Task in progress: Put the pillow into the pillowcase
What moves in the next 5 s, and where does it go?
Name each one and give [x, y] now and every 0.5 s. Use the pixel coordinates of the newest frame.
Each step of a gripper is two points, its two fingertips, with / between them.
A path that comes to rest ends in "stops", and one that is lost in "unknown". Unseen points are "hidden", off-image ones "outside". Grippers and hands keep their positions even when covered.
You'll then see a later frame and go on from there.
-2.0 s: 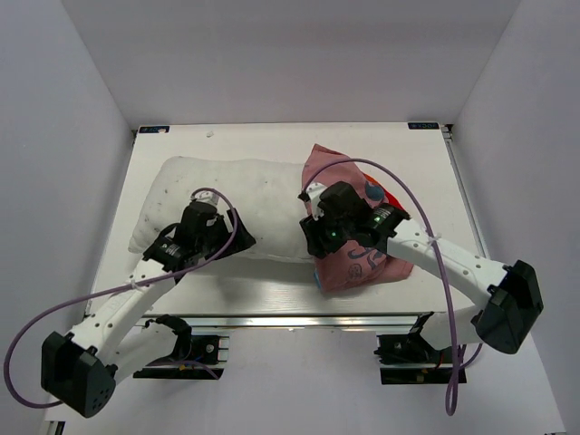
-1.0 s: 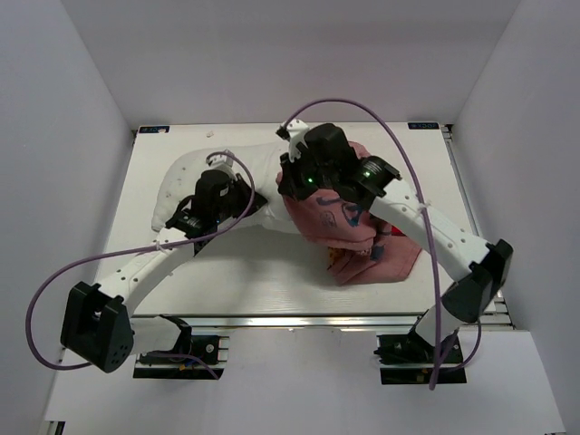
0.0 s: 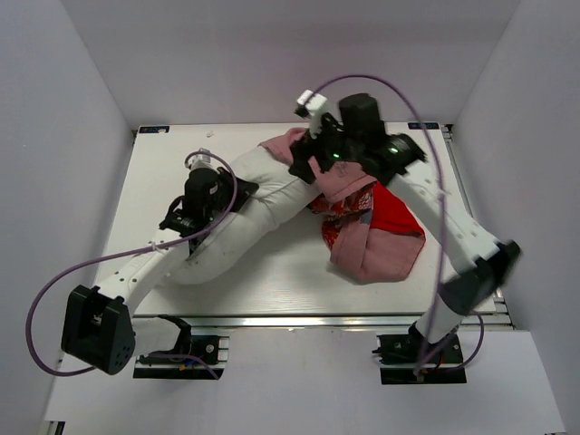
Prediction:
white pillow: [246, 212] [242, 200] [239, 192] [239, 187] [245, 180] [245, 189] [246, 190] [253, 196] [252, 199] [250, 207] [250, 207]
pink and red pillowcase: [362, 212] [353, 204] [347, 199] [352, 202] [362, 212] [363, 213] [363, 213] [359, 209] [359, 206] [359, 199] [355, 193]
robot's left gripper: [254, 187]/[255, 186] [244, 176]/[246, 174] [246, 177]/[248, 175] [244, 174]/[245, 172] [263, 165]/[265, 164] [263, 169]/[266, 168] [251, 171]/[258, 168] [253, 183]/[260, 181] [244, 179]/[255, 175] [231, 184]/[244, 179] [224, 193]/[237, 188]
robot's right gripper: [289, 170]/[307, 148] [324, 225]/[340, 209] [310, 203]/[330, 196] [334, 168]/[335, 168] [323, 143]/[324, 143] [293, 138]/[294, 138] [301, 154]/[315, 142] [351, 256]/[358, 230] [355, 282]/[364, 258] [364, 272]/[368, 263] [388, 235]/[388, 235]

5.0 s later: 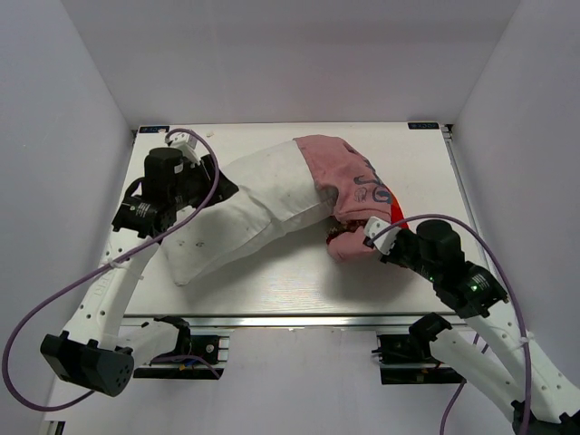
white pillow: [250, 207] [252, 207] [247, 205] [245, 200] [251, 192] [278, 218] [267, 233] [253, 232] stops
pink and red pillowcase: [355, 194] [355, 189] [363, 190] [367, 189] [370, 184] [387, 168] [372, 153] [350, 154] stops
robot's left gripper: [223, 192]/[237, 188] [240, 205]/[258, 205] [273, 229]/[293, 246] [266, 218]/[281, 235] [261, 200]/[261, 200] [298, 173]/[298, 173] [268, 205]/[268, 205] [259, 198]/[259, 198] [255, 197]/[255, 197] stops
robot's right gripper: [386, 235]/[386, 235] [421, 196]/[421, 196] [422, 177]/[422, 177] [416, 186]/[416, 186] [417, 187]/[417, 187] [434, 131]/[434, 131] [430, 85]/[430, 85] [385, 102]/[405, 100] [346, 144]/[365, 122] [305, 182]/[320, 167] [316, 162]/[330, 150]

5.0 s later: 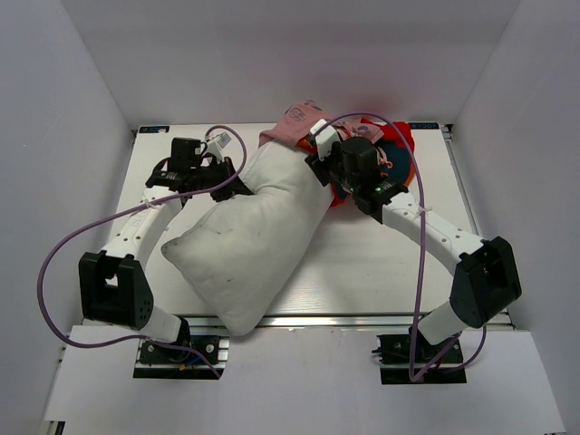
white pillow: [252, 232] [252, 232] [246, 240] [252, 240] [247, 227] [240, 220] [238, 220] [237, 220] [238, 222] [244, 234] [232, 239]
pink and red pillowcase: [346, 152] [345, 152] [328, 168] [342, 181] [347, 178] [341, 173] [341, 173] [341, 173] [331, 169] [314, 166] [317, 177]
robot's left gripper: [253, 197]/[253, 197] [253, 196]/[253, 196] [255, 197]/[255, 197] [259, 194]/[259, 194] [241, 168]/[247, 166] [260, 164]/[274, 167] [249, 223]/[265, 229] [257, 223]/[257, 223] [257, 211]/[257, 211] [257, 191]/[257, 191] [247, 224]/[247, 224]
robot's right gripper: [315, 164]/[329, 151] [327, 143]/[330, 140] [271, 181]/[271, 181] [279, 156]/[279, 156] [320, 138]/[338, 131] [327, 167]/[341, 150] [315, 207]/[331, 186] [302, 191]/[316, 173] [293, 163]/[293, 163] [271, 188]/[271, 188] [296, 177]/[308, 160]

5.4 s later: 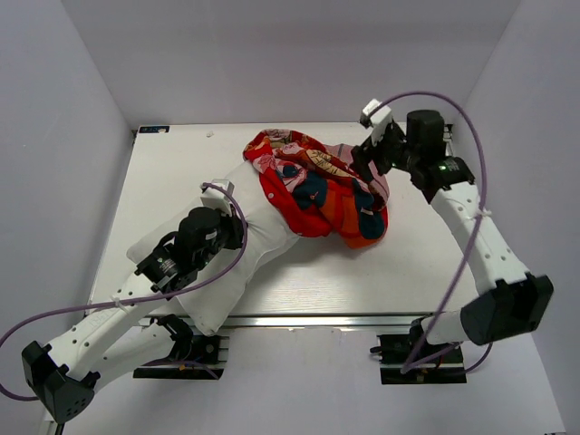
white pillow: [222, 241] [223, 241] [224, 240] [225, 238] [225, 238] [225, 238] [231, 241] [239, 241] [243, 230] [246, 225] [245, 215]
pink and red pillowcase: [320, 186] [320, 185] [322, 184] [324, 182] [324, 182] [324, 181] [322, 175] [324, 172] [321, 170] [319, 167] [327, 161]
robot's left gripper: [246, 223]/[246, 223] [248, 223]/[248, 223] [248, 222]/[248, 222] [250, 220]/[250, 220] [249, 220]/[249, 220] [250, 219]/[250, 219] [255, 220]/[255, 220] [264, 214]/[264, 214] [254, 193]/[254, 193] [257, 189]/[257, 189] [253, 180]/[253, 180]
robot's right gripper: [351, 165]/[370, 145] [368, 189]/[378, 179] [374, 162]/[374, 162] [374, 146]/[393, 128] [388, 179]/[404, 165] [390, 171]/[390, 171] [346, 82]/[361, 69] [386, 107]/[412, 89] [322, 233]/[331, 204] [313, 214]/[323, 193] [299, 164]/[299, 163]

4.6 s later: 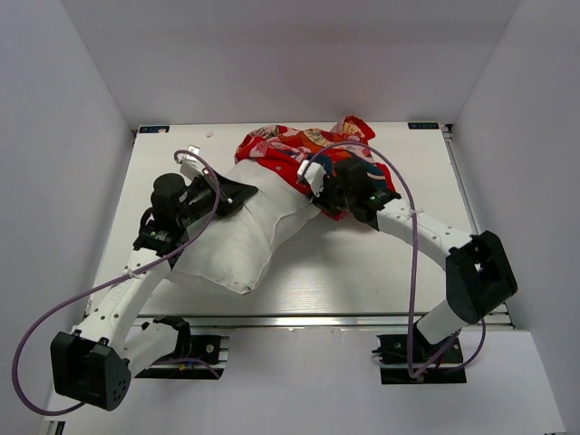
white pillow: [246, 225] [246, 215] [250, 215] [247, 220] [243, 224] [244, 218] [247, 202] [256, 212] [258, 228] stops
pink and red pillowcase: [319, 167] [328, 162] [330, 172] [328, 172] [326, 171] [328, 170] [333, 168] [342, 154] [307, 143] [278, 134] [275, 134]
robot's left gripper: [256, 188]/[256, 188] [255, 174]/[255, 174] [251, 164]/[251, 164] [229, 174]/[236, 169] [275, 204]/[294, 216] [250, 224]/[269, 240] [246, 211]/[246, 211] [292, 172]/[292, 172] [254, 202]/[254, 202] [245, 199]/[245, 199] [249, 199]/[249, 199]
robot's right gripper: [315, 204]/[318, 198] [292, 153]/[292, 153] [260, 136]/[260, 136] [278, 176]/[278, 176] [276, 164]/[277, 164] [277, 164]/[277, 164] [278, 167]/[278, 167] [283, 119]/[283, 119] [263, 172]/[266, 171] [296, 162]/[313, 136] [293, 157]/[306, 137]

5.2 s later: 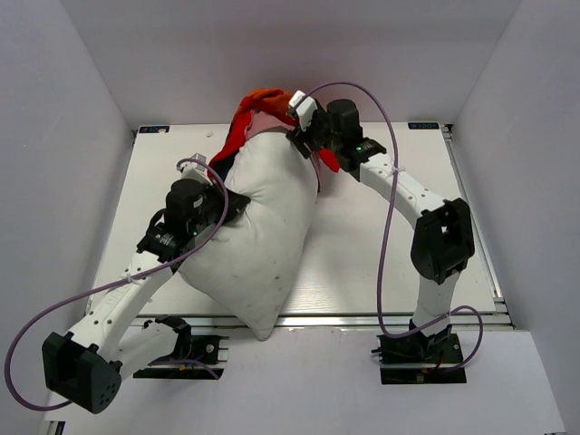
white pillow: [256, 228] [257, 227] [259, 226] [257, 225] [251, 225] [253, 226] [262, 246] [277, 245] [253, 241] [246, 242] [242, 235]
pink and red pillowcase: [274, 134] [288, 139] [315, 147] [338, 171] [359, 208] [379, 215] [318, 155] [272, 145] [305, 159] [327, 173] [333, 177]
robot's left gripper: [249, 199]/[249, 199] [251, 199]/[251, 199] [256, 183]/[256, 183] [249, 176]/[249, 176] [258, 192]/[258, 192] [258, 188]/[258, 188] [267, 194]/[267, 194] [259, 193]/[259, 193] [252, 186]/[252, 186] [248, 188]/[248, 188] [216, 177]/[235, 168]
robot's right gripper: [292, 141]/[306, 122] [288, 132]/[289, 130] [277, 153]/[277, 153] [318, 167]/[318, 167] [284, 189]/[284, 189] [300, 149]/[300, 149] [245, 193]/[245, 193] [277, 166]/[277, 166] [252, 178]/[252, 178] [249, 203]/[249, 202] [257, 203]/[268, 189]

